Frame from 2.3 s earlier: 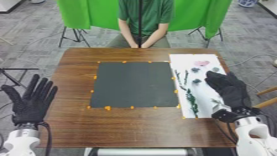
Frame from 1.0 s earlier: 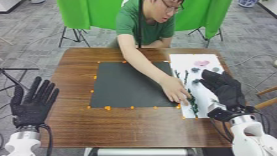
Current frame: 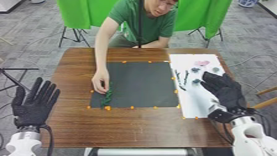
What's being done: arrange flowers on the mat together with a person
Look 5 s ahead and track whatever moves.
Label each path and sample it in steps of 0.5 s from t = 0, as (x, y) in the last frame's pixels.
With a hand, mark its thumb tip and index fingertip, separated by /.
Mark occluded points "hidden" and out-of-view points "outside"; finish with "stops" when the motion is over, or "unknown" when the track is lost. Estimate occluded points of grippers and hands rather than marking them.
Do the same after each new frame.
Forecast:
thin branched stem with buds: (227, 104) (227, 104) (227, 104) (227, 104) (227, 104) (227, 104) (226, 106) (221, 102) (195, 94) (160, 87) (134, 90)
left robot hand: (20, 87)/(40, 78) (20, 87)/(39, 78) (19, 87)/(39, 79) (20, 87)/(40, 79) (20, 86)/(40, 78) (20, 87)/(40, 79) (22, 88)/(41, 80) (23, 88)/(42, 80) (27, 87)/(46, 80) (32, 86)/(51, 79) (36, 83)/(54, 77)
right robot hand: (201, 83)/(203, 74) (200, 81)/(203, 71) (193, 85)/(197, 77) (207, 86)/(211, 77) (224, 89)/(230, 80) (227, 100)/(238, 94) (227, 108)/(236, 103) (223, 104)/(229, 104) (196, 94)/(202, 94) (160, 86)/(164, 82) (132, 89)/(136, 84)
human hand on the left: (107, 90)/(104, 93) (111, 88)/(110, 93) (115, 53)/(111, 58) (122, 41)/(120, 45) (128, 32)/(127, 36) stops
human hand on the right: (134, 47)/(133, 50) (134, 47)/(133, 50) outside outside (141, 45)/(142, 49) (141, 45)/(141, 49) (141, 45)/(141, 49) stops

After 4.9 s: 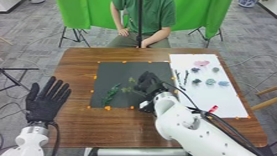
thin branched stem with buds: (136, 88) (129, 95) (128, 98) stops
left robot hand: (35, 84)/(54, 77) (38, 83)/(56, 77) (37, 85)/(55, 78) (34, 88)/(53, 81) (36, 88)/(54, 82) (37, 89)/(54, 83) (36, 90)/(53, 84) (32, 91)/(50, 84) (27, 87)/(45, 79) stops
right robot hand: (135, 88)/(139, 83) (126, 93)/(131, 88) (130, 91)/(135, 91) (137, 97)/(142, 103) (129, 105)/(134, 109) (122, 107)/(126, 109) (130, 103)/(132, 100) (164, 75)/(164, 70) (207, 73)/(207, 63) (218, 78)/(221, 67) (210, 86)/(214, 76)
human hand on the left: (129, 32)/(128, 36) (129, 32)/(128, 36) (129, 32)/(128, 36) (129, 31)/(128, 36) (129, 31)/(128, 36) (129, 31)/(128, 36) (129, 31)/(128, 36) (129, 31)/(128, 36) (124, 33)/(121, 38) (151, 54)/(152, 56) (179, 76)/(182, 77)

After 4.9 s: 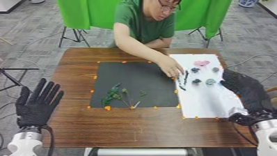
forked dark green sprig: (182, 80) (181, 78) (168, 85) (155, 94) (155, 94) (155, 94) (155, 94) (155, 94) (155, 94) hidden hidden
dark teal flower: (197, 81) (197, 81) (197, 81) (197, 81) (197, 81) (197, 81) (197, 81) hidden (122, 75) (108, 83) (99, 90)
left robot hand: (25, 88)/(44, 79) (27, 89)/(45, 81) (28, 88)/(46, 80) (28, 88)/(46, 80) (27, 88)/(45, 80) (26, 89)/(44, 80) (26, 89)/(44, 81) (27, 90)/(45, 82) (29, 90)/(47, 83) (33, 87)/(51, 79) (35, 85)/(52, 78)
right robot hand: (221, 82)/(225, 71) (202, 73)/(201, 66) (208, 66)/(204, 59) (209, 70)/(207, 63) (202, 74)/(201, 65) (195, 82)/(193, 70) (196, 85)/(193, 77) (193, 86)/(190, 82) (147, 78)/(143, 75) (108, 84)/(104, 81) (98, 89)/(95, 83)
human hand on the left: (179, 74)/(184, 73) (177, 77)/(179, 79) (165, 82)/(165, 86) (140, 67)/(138, 72) (123, 34)/(121, 39) (130, 31)/(129, 35) stops

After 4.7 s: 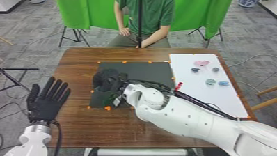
pale mint flower: (211, 82) (211, 82) (211, 82) (211, 82) (211, 82) (211, 82) (211, 82) (205, 81) (133, 80) (116, 80) (116, 80)
left robot hand: (35, 85)/(53, 78) (35, 85)/(52, 78) (34, 86)/(51, 79) (32, 87)/(49, 80) (25, 89)/(43, 81) (19, 90)/(38, 82) (19, 91)/(37, 83) (20, 92)/(38, 84) stops
right robot hand: (98, 89)/(94, 86) (99, 88)/(95, 81) (99, 87)/(96, 77) (118, 83)/(116, 72) (163, 73)/(163, 64) (201, 67)/(202, 60) (209, 77)/(210, 70) (210, 80)/(212, 74) (209, 81)/(210, 75) (207, 81)/(208, 75) (209, 79)/(210, 71)
human hand on the left: (129, 31)/(129, 36) (129, 31)/(129, 36) (129, 31)/(129, 36) (127, 31)/(126, 36) (122, 33)/(119, 37) (128, 40)/(126, 43) (184, 67)/(187, 66) (201, 77)/(204, 79) (135, 77)/(135, 81) (118, 51)/(117, 55) (123, 32)/(122, 36)

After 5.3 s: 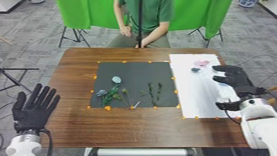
light blue flower: (223, 83) (223, 83) (222, 85) (185, 87) (148, 89) (119, 91) stops
left robot hand: (22, 93)/(39, 85) (22, 92)/(39, 84) (23, 91)/(40, 84) (26, 91)/(43, 83) (30, 90)/(47, 83) (33, 90)/(49, 82) (33, 89)/(50, 81) (31, 91)/(48, 84) (28, 94)/(45, 86) stops
right robot hand: (213, 78)/(213, 67) (226, 86)/(222, 75) (223, 88)/(219, 83) (187, 90)/(183, 84) (151, 91)/(146, 84) (123, 92)/(117, 85) (124, 92)/(119, 86) (133, 70)/(132, 61) (193, 71)/(192, 63) (205, 79)/(205, 72) (206, 74)/(208, 68)
human hand on the left: (131, 31)/(130, 36) (130, 32)/(129, 37) (130, 32)/(129, 37) (130, 32)/(129, 37) (130, 32)/(129, 37) (130, 32)/(129, 37) (130, 32)/(129, 37) (130, 32)/(129, 37) (132, 28)/(131, 35) (107, 31)/(104, 38) (164, 57)/(167, 59)

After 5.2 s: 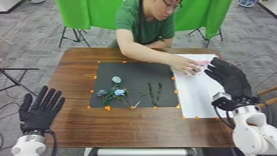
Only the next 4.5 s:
dark blue flower: (196, 70) (174, 78) (153, 86) (136, 92) stops
small grey-green flower: hidden hidden hidden hidden hidden hidden (215, 70) (208, 73) (181, 75) (159, 81)
left robot hand: (28, 94)/(45, 87) (28, 94)/(45, 87) (28, 94)/(45, 87) (28, 95)/(45, 87) (30, 95)/(47, 87) (32, 95)/(48, 87) (32, 95)/(48, 88) (32, 95)/(48, 88) (33, 95)/(50, 88) (34, 95)/(51, 88)
right robot hand: (205, 71)/(208, 66) (205, 72)/(208, 66) (206, 72)/(208, 66) (207, 72)/(209, 66) (208, 73)/(209, 64) (210, 73)/(209, 62) (212, 74)/(211, 66) (209, 76)/(206, 71) (184, 76)/(180, 72) (163, 82)/(158, 77)
human hand on the left: (195, 71)/(200, 69) (167, 61)/(170, 61) (140, 51)/(139, 53) (118, 42)/(116, 46) (124, 37)/(122, 41) (129, 32)/(129, 37) stops

